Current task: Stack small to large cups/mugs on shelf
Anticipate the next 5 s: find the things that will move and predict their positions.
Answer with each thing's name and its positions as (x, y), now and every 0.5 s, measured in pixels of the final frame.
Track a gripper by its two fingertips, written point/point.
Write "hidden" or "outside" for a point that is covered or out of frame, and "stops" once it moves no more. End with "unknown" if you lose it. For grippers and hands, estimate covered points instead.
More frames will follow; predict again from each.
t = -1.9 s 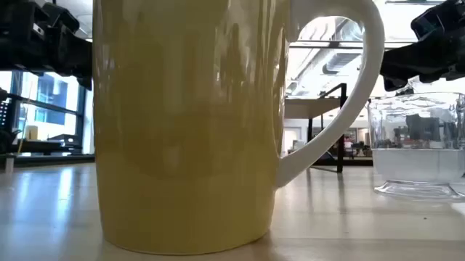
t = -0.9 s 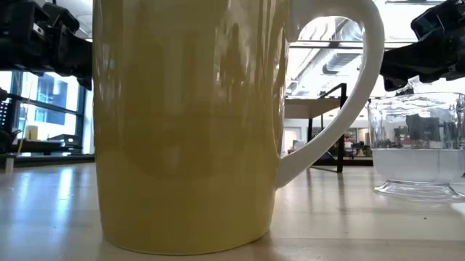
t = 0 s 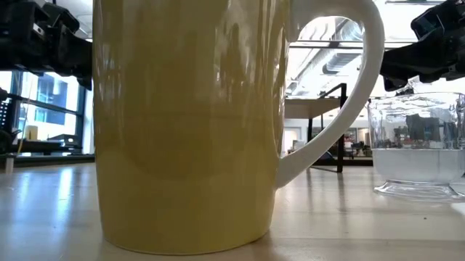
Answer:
left gripper: (103, 49)/(106, 53) (103, 49)/(106, 53) (103, 46)/(106, 49) (101, 33)/(105, 38) (97, 28)/(105, 40) (100, 33)/(104, 39) (100, 29)/(103, 34) (90, 26)/(105, 38) (83, 25)/(106, 43) (89, 23)/(107, 42) (91, 19)/(108, 38)
right gripper: (371, 58)/(368, 62) (371, 58)/(368, 62) (371, 55)/(368, 59) (374, 54)/(367, 66) (371, 55)/(367, 61) (371, 55)/(367, 60) (371, 50)/(367, 56) (379, 38)/(369, 53) (383, 30)/(370, 51) (376, 34)/(370, 46) (378, 36)/(370, 47)

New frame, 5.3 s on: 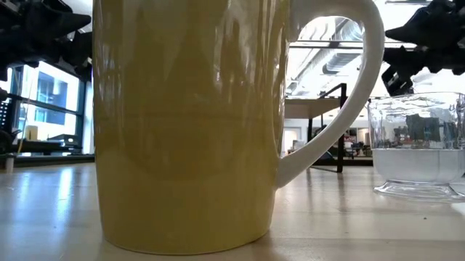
left gripper: (91, 20)/(108, 38) (91, 23)/(108, 42) (91, 26)/(108, 45) stops
right gripper: (384, 33)/(369, 52) (382, 44)/(370, 55) (380, 55)/(371, 58) (384, 69)/(372, 65) (408, 94)/(378, 88) (409, 97)/(376, 91) (408, 102)/(376, 93) (409, 103)/(376, 94) (411, 104)/(378, 94) (414, 116)/(398, 111) (413, 119)/(405, 116)

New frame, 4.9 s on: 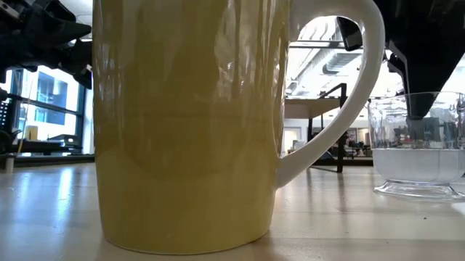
clear footed glass mug: (421, 145) (426, 144) (381, 104) (339, 83) (298, 74) (258, 65) (266, 70) (275, 75) stops
right gripper: (415, 120)/(405, 116) (407, 117)/(405, 115) (368, 85)/(367, 83) (329, 67)/(328, 65) (290, 58)/(290, 56) (251, 49)/(251, 48) (260, 55)/(261, 54) (270, 62)/(271, 60) stops

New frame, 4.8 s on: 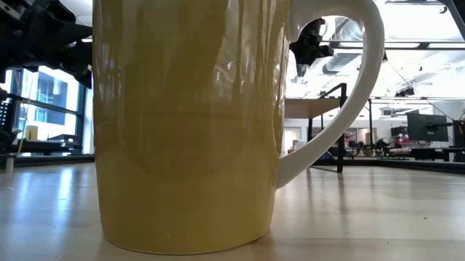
left gripper: (95, 30)/(110, 48) (95, 30)/(110, 48) (95, 30)/(110, 48) (95, 30)/(110, 48) (95, 30)/(110, 48) (95, 30)/(110, 48) (91, 28)/(107, 46) (82, 23)/(99, 40) (72, 17)/(91, 34) (67, 14)/(86, 31) outside

